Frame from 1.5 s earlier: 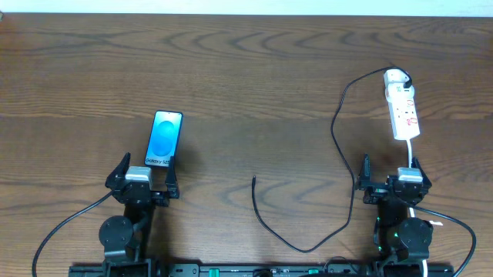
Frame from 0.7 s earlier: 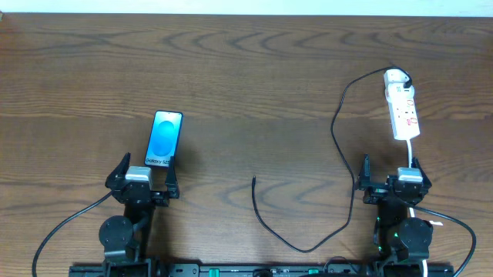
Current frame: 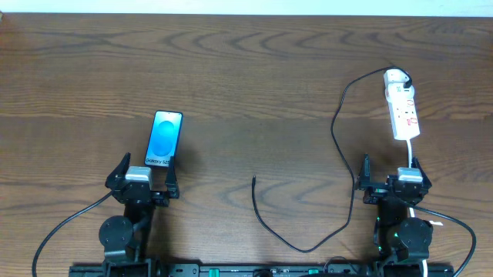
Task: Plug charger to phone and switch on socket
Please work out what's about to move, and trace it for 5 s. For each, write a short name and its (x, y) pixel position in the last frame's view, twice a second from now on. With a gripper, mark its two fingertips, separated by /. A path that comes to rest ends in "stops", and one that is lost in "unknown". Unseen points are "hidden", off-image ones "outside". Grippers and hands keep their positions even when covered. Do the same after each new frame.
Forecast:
robot's left gripper: (131, 155)/(171, 159) (131, 155)/(171, 159) (131, 155)/(171, 159) (131, 154)/(171, 158) (128, 148)/(169, 152) (127, 112)/(167, 117) (128, 106)/(167, 110) (127, 107)/(166, 110) (128, 115)/(168, 119) (142, 130)/(179, 134) (144, 133)/(180, 136)

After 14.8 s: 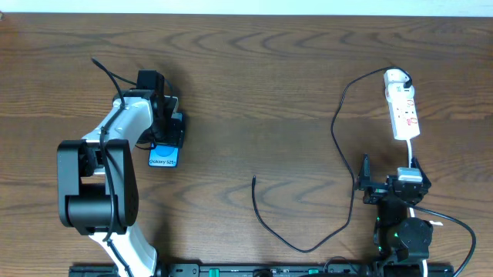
blue Galaxy smartphone: (166, 139) (166, 139) (166, 139) (165, 138) (165, 134) (173, 128) (196, 116) (205, 99) (213, 82) stops
robot's left gripper: (154, 139)/(178, 143) (154, 139)/(178, 143) (154, 139)/(178, 143) (153, 138)/(178, 142) (151, 132)/(176, 136) (162, 129)/(187, 132) (192, 117)/(212, 114) (213, 97)/(223, 85) (212, 93)/(214, 70) (213, 92)/(210, 63) (213, 92)/(210, 62)

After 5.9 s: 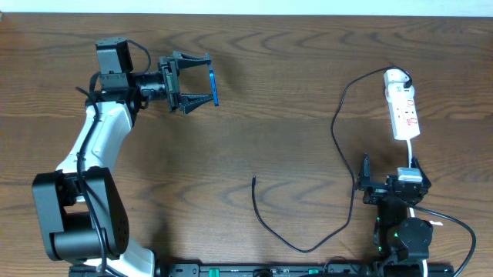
robot's left gripper: (213, 92)/(210, 62) (213, 92)/(210, 62) (213, 92)/(210, 63) (213, 92)/(210, 62) (212, 92)/(210, 63) (212, 92)/(210, 63) (212, 91)/(210, 63) (211, 88)/(210, 64) (210, 86)/(211, 65) stops

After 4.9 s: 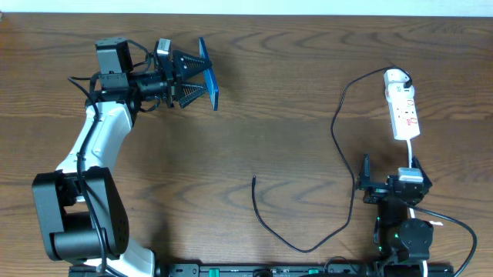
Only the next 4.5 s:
blue Galaxy smartphone: (209, 74) (209, 74) (209, 69) (227, 68) (234, 70) (254, 75) (263, 71) (272, 74) (281, 78) (290, 82)
robot's left gripper: (207, 83)/(210, 64) (207, 83)/(210, 64) (208, 78)/(211, 59) (226, 79)/(231, 58) (232, 80)/(238, 58) (251, 88)/(259, 66) (259, 80)/(268, 59) (264, 82)/(273, 62) (278, 91)/(289, 71) (285, 95)/(297, 75)
robot's right gripper: (367, 154)/(411, 156) (349, 155)/(393, 145) (320, 122)/(352, 105) (276, 117)/(301, 99) (271, 119)/(296, 100) (270, 119)/(295, 99) (267, 113)/(295, 101) (267, 110)/(297, 99) (269, 106)/(300, 95) (274, 103)/(298, 96)

